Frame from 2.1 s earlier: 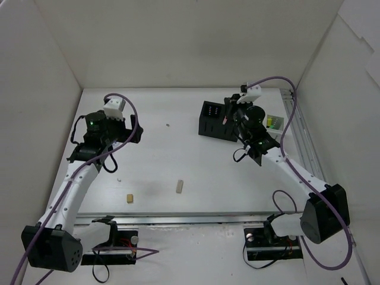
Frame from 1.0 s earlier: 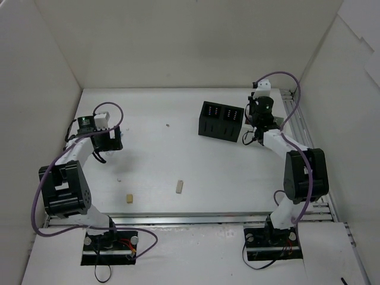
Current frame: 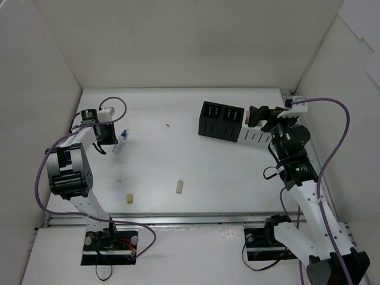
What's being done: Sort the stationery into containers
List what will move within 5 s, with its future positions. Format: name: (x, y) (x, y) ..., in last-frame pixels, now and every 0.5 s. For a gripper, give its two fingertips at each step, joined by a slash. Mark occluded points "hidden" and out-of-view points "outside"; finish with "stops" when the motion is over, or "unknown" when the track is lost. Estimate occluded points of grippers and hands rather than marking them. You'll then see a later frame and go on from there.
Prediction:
clear bottle with blue cap: (121, 141) (122, 142) (145, 141) (168, 140) (184, 140) (197, 131) (213, 118) hidden hidden (227, 112) (227, 112)
robot's left gripper: (118, 142)/(118, 142) (120, 144)/(127, 144) (130, 148)/(134, 148) (170, 139)/(173, 142) (182, 147)/(185, 150) (176, 137)/(190, 152) (144, 152)/(164, 157) (121, 169)/(142, 163) (117, 182)/(137, 172) (116, 192)/(134, 181) (116, 194)/(133, 181)
robot's right gripper: (251, 106)/(274, 107) (255, 120)/(278, 121) (248, 122)/(269, 123) (198, 138)/(213, 133) (175, 137)/(183, 136) (184, 129)/(186, 128) (222, 92)/(226, 93) (231, 101)/(234, 101) (219, 105)/(236, 103) (176, 166)/(195, 159) (176, 191)/(187, 186)

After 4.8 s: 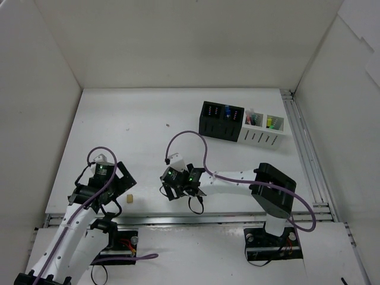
small yellow eraser: (129, 198) (129, 198) (129, 198) (129, 198) (129, 198) (129, 198) (129, 198) (133, 191) (163, 138) (198, 98) (210, 113)
robot's left gripper: (116, 194)/(134, 181) (116, 194)/(133, 181) (119, 199)/(136, 186) (123, 197)/(141, 186) (127, 194)/(138, 188) (126, 199)/(135, 193) (124, 202)/(131, 198) (129, 198)/(130, 197) (153, 123)/(155, 123) (205, 95)/(206, 95) (210, 101)/(216, 102)
robot's right gripper: (173, 192)/(190, 185) (178, 189)/(180, 188) (197, 143)/(199, 143) (210, 105)/(212, 105) (203, 105)/(222, 102) (216, 105)/(238, 103) (233, 106)/(255, 108) (242, 113)/(264, 116) (250, 136)/(271, 140) (257, 141)/(279, 147) (258, 142)/(280, 149)

